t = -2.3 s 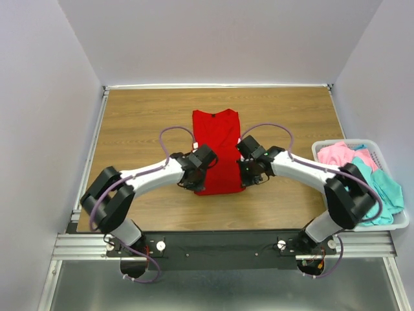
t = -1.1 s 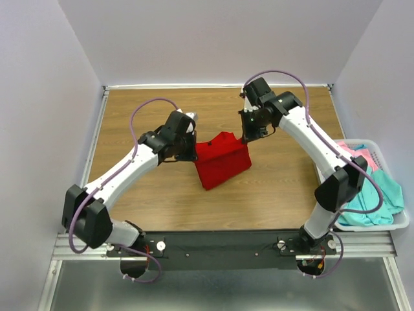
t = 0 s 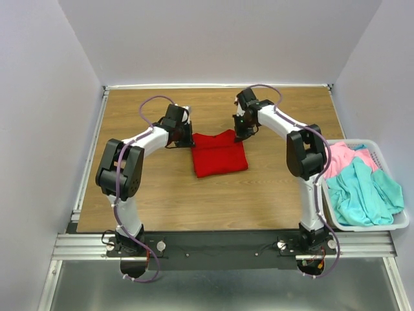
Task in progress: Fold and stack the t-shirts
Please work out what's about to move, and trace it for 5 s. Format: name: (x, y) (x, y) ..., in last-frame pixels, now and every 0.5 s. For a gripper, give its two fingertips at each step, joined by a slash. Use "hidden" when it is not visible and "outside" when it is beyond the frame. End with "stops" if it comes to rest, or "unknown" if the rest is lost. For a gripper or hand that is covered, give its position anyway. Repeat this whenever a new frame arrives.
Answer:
red t-shirt: (219, 154) (221, 150) (222, 150) (222, 150) (222, 149) (224, 147) (224, 146) (224, 146) (225, 144) stops
robot's left gripper: (194, 145)/(194, 145) (197, 137)/(197, 137) (202, 137)/(202, 137) (193, 136)/(203, 136) (213, 147)/(214, 147) (213, 131)/(214, 131) (207, 127)/(209, 127) (210, 122)/(212, 122) (213, 124)/(214, 123) (207, 123)/(209, 122) (219, 144)/(221, 143)
robot's right gripper: (236, 142)/(236, 142) (241, 134)/(241, 134) (245, 139)/(245, 139) (244, 135)/(253, 135) (236, 140)/(240, 140) (236, 139)/(240, 139) (238, 123)/(244, 125) (229, 124)/(232, 126) (232, 124)/(234, 127) (237, 121)/(239, 125) (237, 140)/(240, 146)

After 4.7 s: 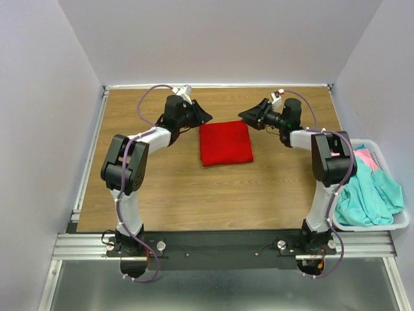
red t-shirt: (226, 143) (226, 144) (227, 145) (227, 145) (227, 145) (228, 145) (228, 145) (240, 143) (259, 138) (279, 132) (280, 132)
robot's left gripper: (209, 118)/(211, 117) (214, 150)/(216, 149) (218, 149)/(219, 148) (214, 162)/(215, 161) (212, 162)/(213, 161) (186, 125)/(192, 122) (147, 116)/(162, 114) (143, 124)/(157, 121) stops
robot's right gripper: (238, 116)/(241, 121) (240, 143)/(242, 149) (228, 141)/(230, 146) (220, 152)/(223, 158) (237, 156)/(240, 162) (246, 134)/(253, 137) (248, 138)/(258, 141) (250, 142)/(252, 143) (287, 125)/(291, 125) (260, 125)/(270, 123) (255, 142)/(264, 140)

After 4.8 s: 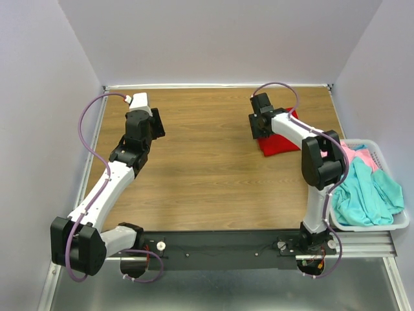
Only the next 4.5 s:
red t-shirt: (279, 132) (281, 132) (294, 126) (307, 119) (318, 114) stops
robot's left gripper: (145, 124)/(158, 122) (145, 124)/(159, 122) (146, 126)/(160, 124) (148, 128)/(161, 127) (149, 129)/(162, 128) (149, 129)/(162, 128) (148, 129)/(163, 127) (137, 125)/(153, 123) (104, 140)/(125, 133) (103, 148)/(124, 140)
robot's right gripper: (257, 137)/(267, 135) (260, 143)/(264, 141) (284, 132)/(284, 132) (298, 122)/(298, 122) (300, 121)/(300, 121) (299, 123)/(307, 119) (254, 111)/(270, 104) (282, 97)/(308, 100) (315, 139)/(339, 146) (312, 141)/(335, 148)

